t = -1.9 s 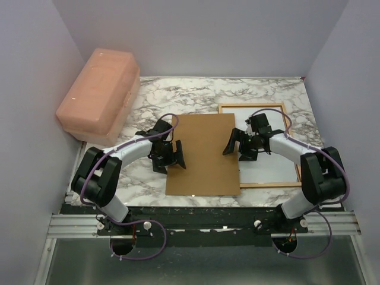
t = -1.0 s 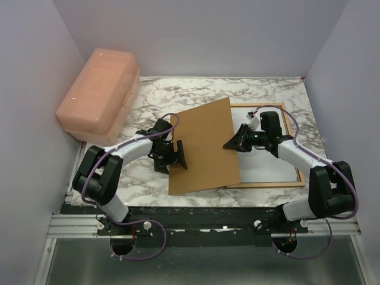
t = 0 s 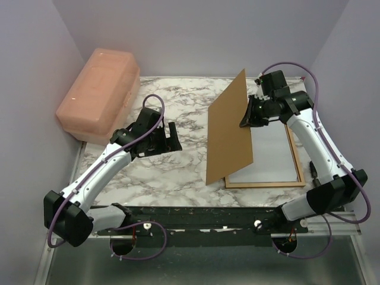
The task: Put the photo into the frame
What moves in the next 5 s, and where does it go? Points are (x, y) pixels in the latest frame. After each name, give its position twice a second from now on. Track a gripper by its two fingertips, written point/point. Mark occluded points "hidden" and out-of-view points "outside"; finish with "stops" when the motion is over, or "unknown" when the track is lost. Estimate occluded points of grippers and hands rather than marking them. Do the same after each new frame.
brown backing board: (227, 131) (225, 130) (226, 129) (223, 129) (219, 129) (202, 133) (199, 134) (195, 136) (188, 125) (195, 123) (204, 123)
robot's left gripper: (161, 152)/(181, 148) (159, 155)/(179, 151) (159, 155)/(179, 151) (163, 152)/(182, 148) (173, 126)/(190, 120) (183, 120)/(197, 113) (186, 128)/(195, 124) (184, 131)/(185, 131) (165, 127)/(166, 127) (174, 129)/(175, 129) (176, 127)/(176, 127)
robot's right gripper: (241, 125)/(242, 125) (238, 119)/(239, 119) (232, 119)/(234, 119) (214, 122)/(230, 121) (202, 117)/(221, 116) (199, 125)/(216, 124) (205, 132)/(223, 132) (208, 141)/(225, 141) (216, 142)/(231, 146) (230, 129)/(237, 134) (237, 127)/(236, 128)

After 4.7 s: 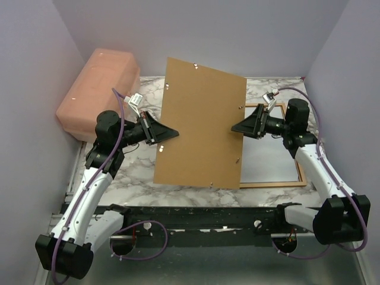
brown backing board: (202, 126) (205, 121) (208, 117) (209, 118) (234, 118) (267, 116) (289, 111) (291, 112) (277, 114) (250, 115) (235, 121)
wooden picture frame with white sheet: (259, 145) (259, 145) (259, 145) (259, 145) (259, 145) (259, 145) (259, 145) (258, 146) (245, 147) (225, 149) (219, 153)
robot's left gripper: (177, 130)/(178, 130) (175, 126)/(175, 126) (177, 126)/(177, 126) (176, 128)/(179, 127) (169, 138)/(181, 131) (192, 149)/(210, 145) (214, 157)/(231, 157) (220, 160)/(227, 160) (207, 161)/(210, 161) (187, 164)/(190, 164) (181, 168)/(184, 168)
robot's right gripper: (233, 127)/(236, 131) (240, 124)/(238, 125) (242, 126)/(240, 126) (241, 126)/(241, 127) (248, 114)/(248, 114) (275, 121)/(276, 121) (293, 119)/(294, 119) (294, 120)/(294, 120) (282, 122)/(282, 122) (263, 120)/(264, 120) (251, 125)/(252, 125)

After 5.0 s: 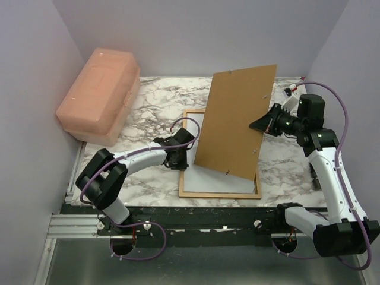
brown backing board: (235, 121) (224, 122) (214, 123) (212, 125) (210, 131) (210, 135) (210, 138) (210, 142) (210, 145) (210, 149) (210, 149)
robot's left gripper: (181, 169)/(184, 168) (166, 164)/(182, 162) (149, 160)/(165, 155) (148, 151)/(165, 147) (148, 146)/(165, 142) (137, 136)/(155, 132) (136, 115)/(156, 112) (169, 78)/(187, 76) (179, 88)/(196, 89) (175, 99)/(189, 101) (163, 102)/(182, 101)
robot's right gripper: (251, 125)/(252, 125) (245, 127)/(245, 128) (239, 125)/(239, 125) (237, 129)/(237, 129) (235, 134)/(235, 134) (236, 133)/(235, 133) (235, 137)/(235, 137) (235, 143)/(235, 143) (236, 145)/(236, 145) stops

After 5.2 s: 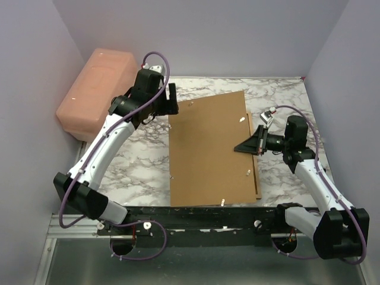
brown backing board: (210, 148) (211, 147) (216, 139) (226, 130) (227, 129) (224, 136) (222, 138) (221, 138) (221, 139) (220, 142) (220, 145)
wooden picture frame with white sheet: (218, 153) (218, 153) (218, 153) (218, 153) (217, 154) (208, 156) (205, 157) stops
robot's left gripper: (157, 108)/(176, 107) (145, 152)/(162, 150) (149, 169)/(164, 166) (171, 168)/(184, 166) (178, 165)/(182, 164) (162, 171)/(171, 169) (159, 154)/(175, 151) (161, 156)/(177, 155) (160, 163)/(176, 163) (153, 167)/(170, 165) (150, 170)/(164, 167)
robot's right gripper: (235, 148)/(235, 148) (235, 148)/(235, 148) (239, 141)/(239, 141) (250, 131)/(250, 131) (250, 131)/(250, 131) (248, 137)/(248, 137) (246, 139)/(246, 139) (246, 140)/(246, 140) (246, 139)/(246, 139) (245, 142)/(245, 142) (243, 144)/(243, 144)

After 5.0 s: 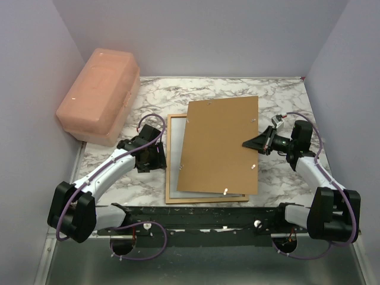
brown backing board: (220, 145) (218, 147) (218, 147) (219, 147) (219, 147) (218, 145) (218, 143) (212, 150) (209, 153) (208, 150) (205, 149)
robot's left gripper: (150, 170)/(164, 167) (164, 159)/(177, 160) (217, 193)/(218, 195) (238, 207)/(238, 208) (227, 199)/(227, 200) (211, 195)/(213, 196) (181, 165)/(194, 169) (157, 171)/(166, 168) (157, 168)/(163, 166) (158, 166)/(164, 164) (158, 164)/(164, 162)
robot's right gripper: (243, 144)/(243, 144) (242, 145)/(242, 145) (242, 145)/(242, 145) (242, 145)/(242, 146) (242, 145)/(242, 145) (241, 146)/(241, 146) (240, 141)/(240, 141) (233, 144)/(233, 144) (230, 146)/(230, 146) (229, 141)/(229, 141) (225, 144)/(226, 144)

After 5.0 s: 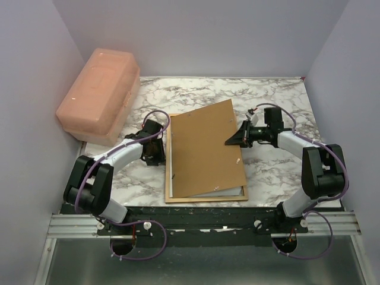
robot's left gripper: (158, 164)/(164, 162) (159, 164)/(164, 163) (159, 164)/(165, 163) (159, 164)/(165, 163) (159, 164)/(165, 163) (159, 164)/(165, 163) (156, 162)/(166, 160) (155, 167)/(168, 164) (158, 174)/(171, 171) stops
robot's right gripper: (225, 143)/(226, 144) (224, 148)/(225, 150) (220, 151)/(229, 157) (217, 153)/(230, 158) (216, 153)/(232, 157) (219, 154)/(237, 157) (225, 150)/(244, 153) (231, 159)/(250, 162) (233, 171)/(248, 173) (236, 172)/(244, 173) (232, 173)/(244, 174)

